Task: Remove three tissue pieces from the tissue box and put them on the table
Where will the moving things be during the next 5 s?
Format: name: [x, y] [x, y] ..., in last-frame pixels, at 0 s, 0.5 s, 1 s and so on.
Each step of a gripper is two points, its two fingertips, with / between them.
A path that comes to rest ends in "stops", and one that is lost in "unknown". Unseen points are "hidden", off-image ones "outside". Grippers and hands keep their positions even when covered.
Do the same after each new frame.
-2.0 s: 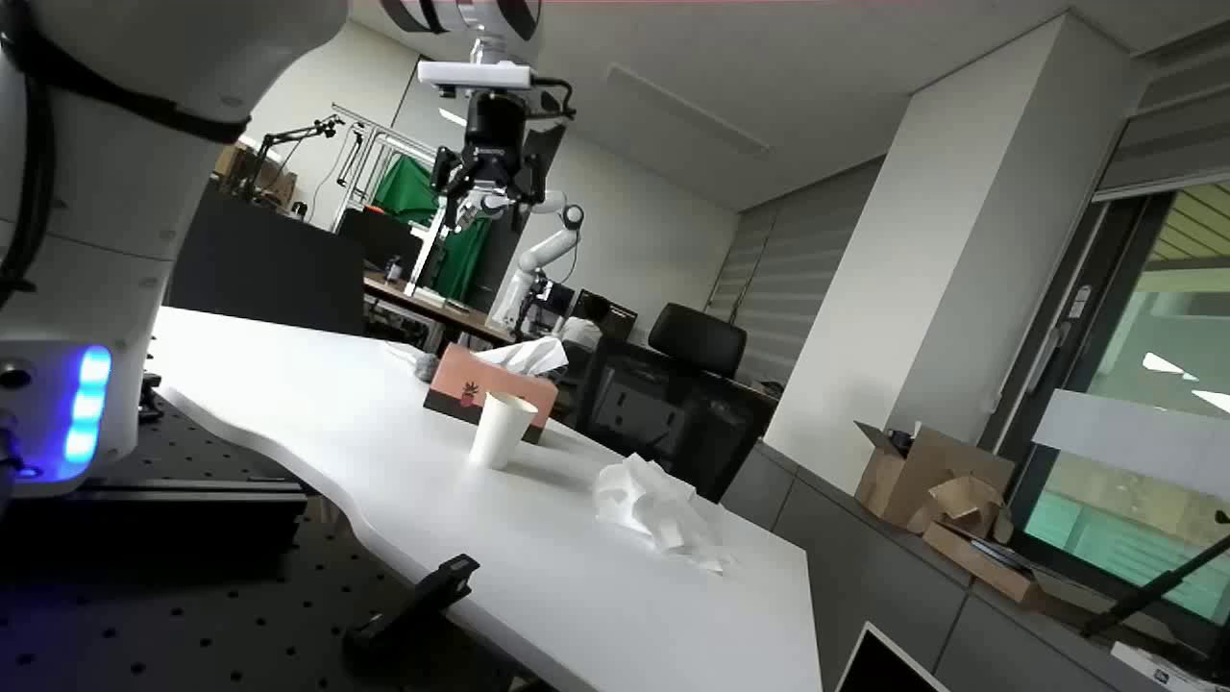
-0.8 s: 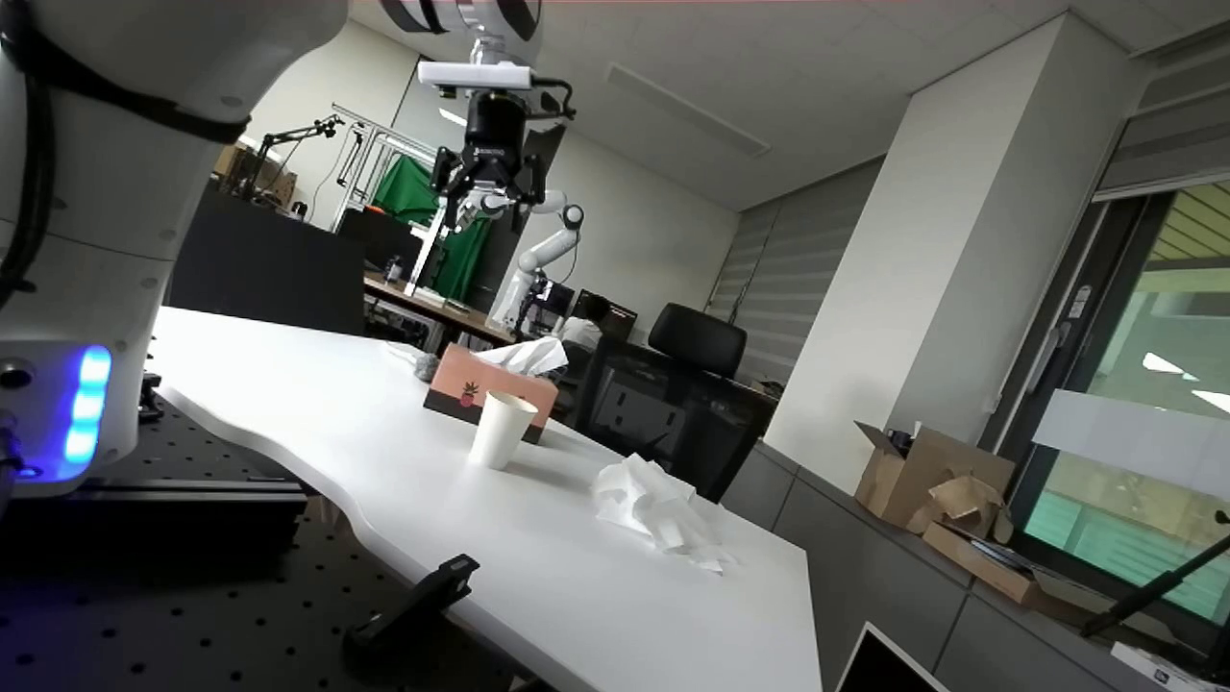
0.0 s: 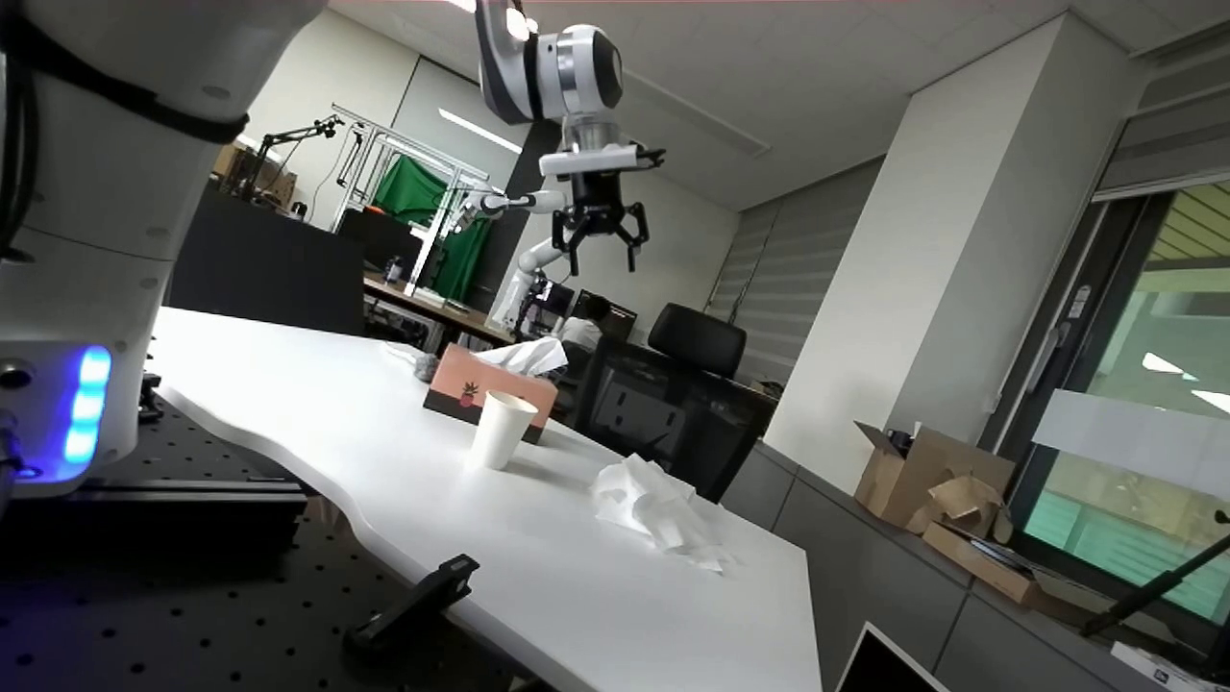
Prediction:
gripper: [632, 269]/[581, 274] [661, 275]/[616, 279] [660, 279]/[615, 282] [660, 279]/[615, 283] [633, 304]/[593, 303] [602, 325]/[566, 320] [603, 328]/[564, 321] [592, 329]/[558, 318] [585, 330]/[552, 319] [567, 331]/[538, 319] [540, 339]/[521, 326]

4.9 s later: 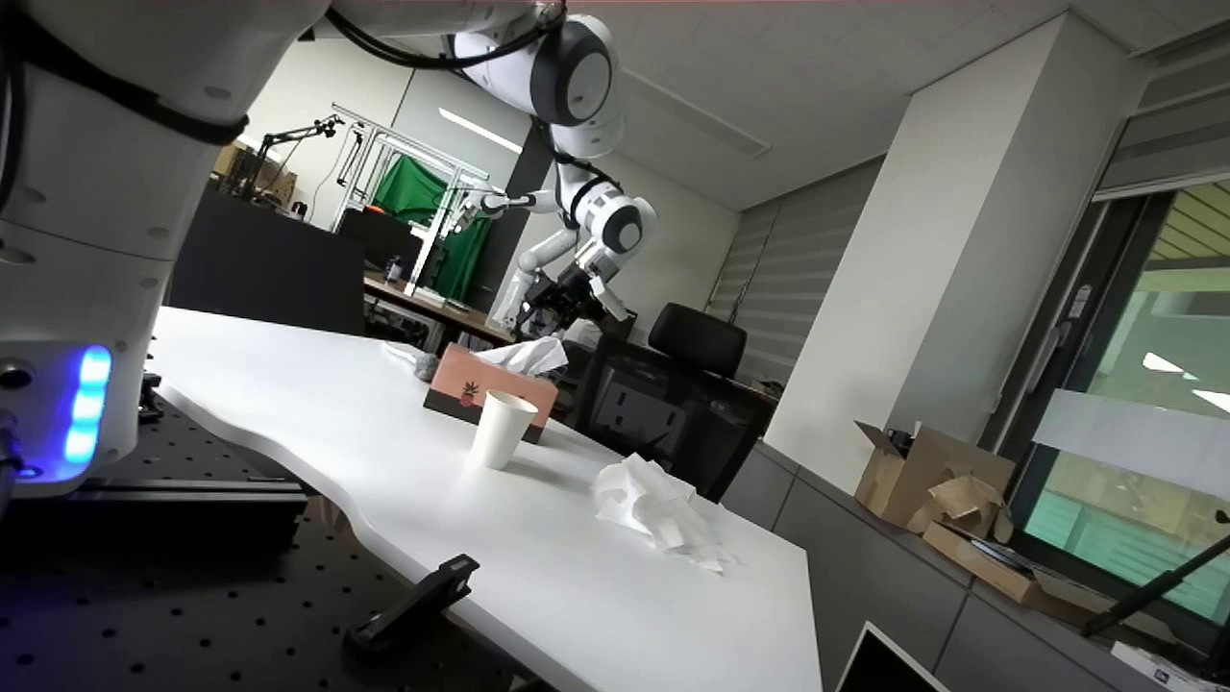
white tissue: [525, 358] [525, 358] [525, 358] [525, 358] [523, 358] [537, 350] [573, 343] [625, 345] [669, 384] [705, 453] [697, 463]
gripper: [542, 336]/[521, 322] [542, 339]/[523, 328] [551, 346]/[532, 338] [555, 361]/[542, 356] [551, 363]/[548, 362] [573, 346]/[573, 345] [626, 322]/[626, 322] [676, 317]/[676, 317] [721, 356]/[721, 356] [741, 408]/[741, 408] [739, 415]/[738, 415]

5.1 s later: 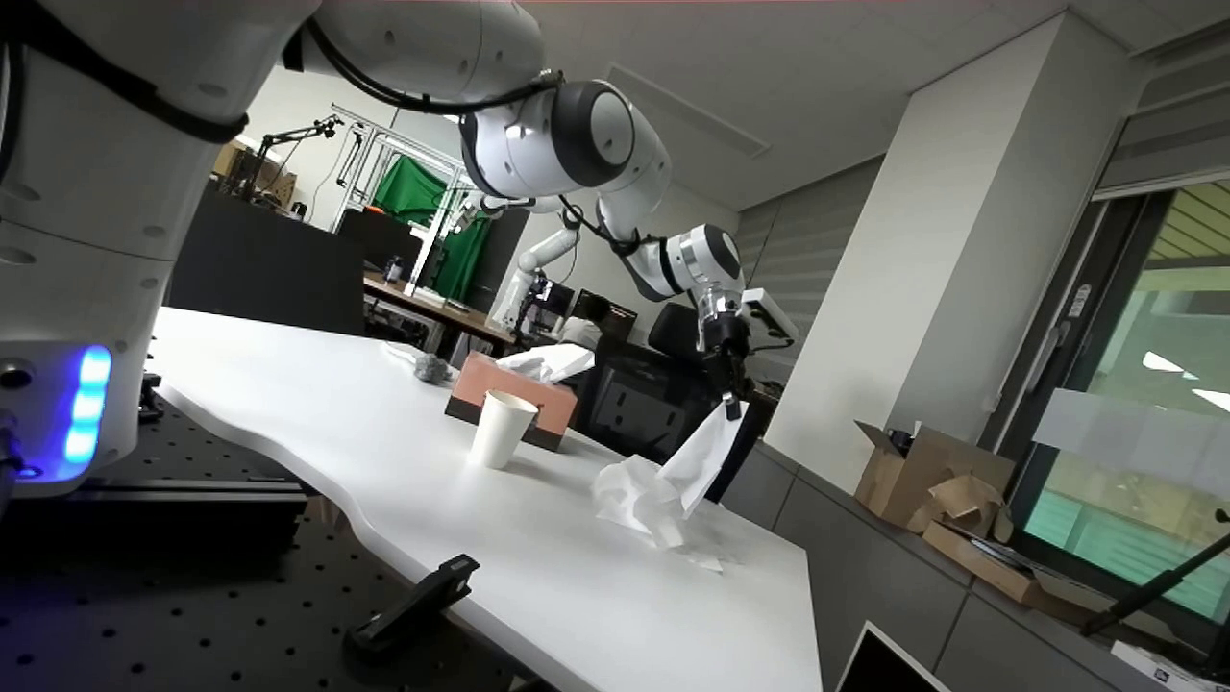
pink tissue box: [511, 402] [511, 402] [511, 402] [511, 402] [511, 402] [511, 402] [511, 402] [512, 402] [513, 402] [538, 412] [559, 421]
white tissue: [696, 463] [674, 482] [655, 491] [649, 486] stops
white tissue: [548, 363] [548, 363] [548, 363] [548, 363] [548, 363] [548, 363] [548, 363] [549, 363] [551, 362] [603, 360] [647, 369]
gripper: [735, 416]/[735, 416] [683, 436]/[682, 436] [637, 457]/[632, 454] [632, 432]/[611, 424] [632, 379]/[603, 365] [599, 350]/[577, 338] [582, 356]/[565, 348] [574, 366]/[564, 362] [593, 354]/[592, 354] [654, 324]/[654, 324] [695, 319]/[695, 319]

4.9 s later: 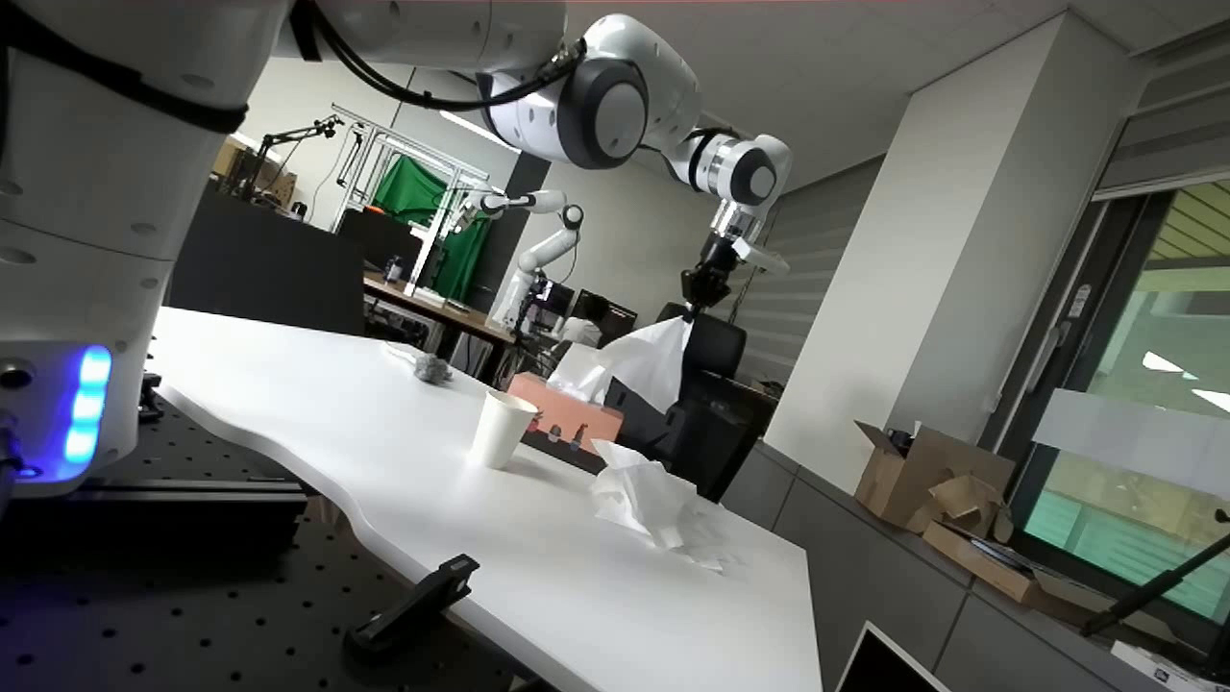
white tissue: [646, 359] [649, 394] [653, 429] [655, 458] [654, 463] stops
gripper: [687, 321]/[687, 321] [716, 333]/[715, 333] [713, 386]/[712, 386] [689, 448]/[689, 448] [691, 472]/[691, 472] [692, 462]/[685, 464] [663, 360]/[642, 359] [614, 347]/[587, 332] [592, 364]/[573, 349] [596, 373]/[581, 361] [596, 379]/[581, 369]

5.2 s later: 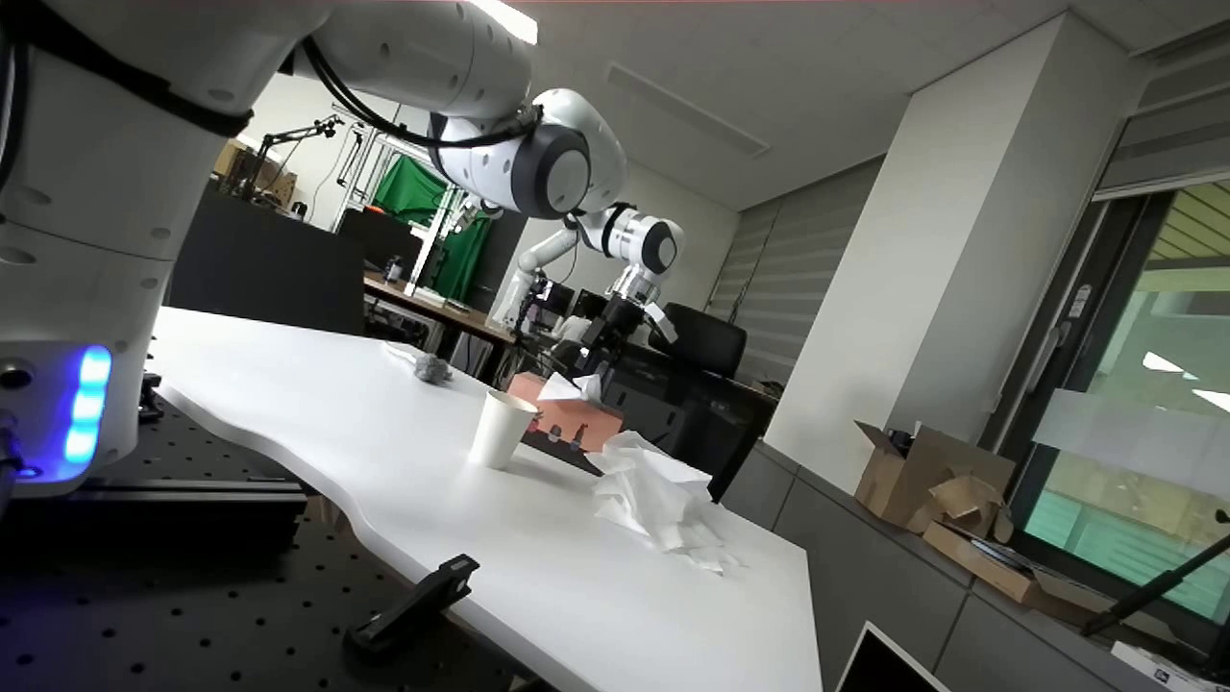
white tissue: [567, 390] [567, 390] [567, 390] [566, 392] [564, 395] [566, 394] [577, 383] [609, 363] [642, 376] [659, 423] [654, 466]
gripper: [596, 379]/[581, 369] [597, 380]/[581, 371] [603, 381]/[588, 375] [601, 389]/[587, 385] [591, 400]/[584, 398] [588, 400]/[587, 400] [597, 385]/[596, 385] [632, 344]/[632, 344] [707, 325]/[706, 325] [716, 393]/[716, 393] [662, 460]/[662, 460]

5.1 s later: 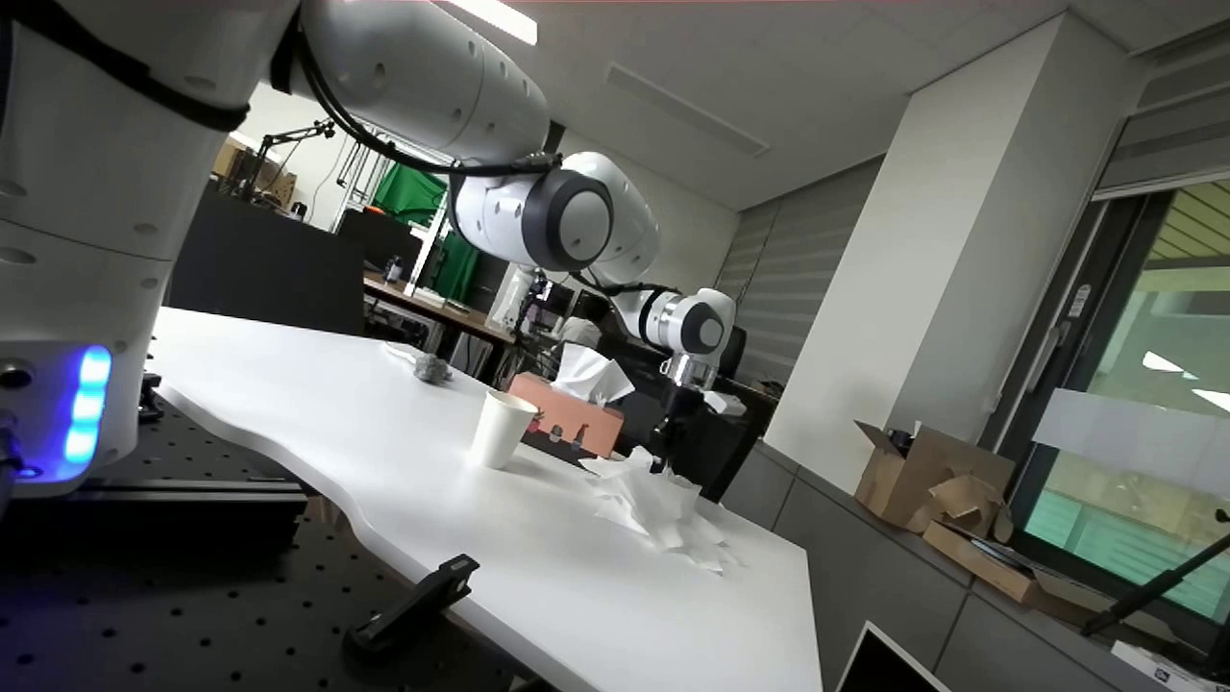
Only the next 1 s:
gripper: [656, 473]/[656, 473] [659, 500]/[659, 500] [676, 479]/[669, 478]

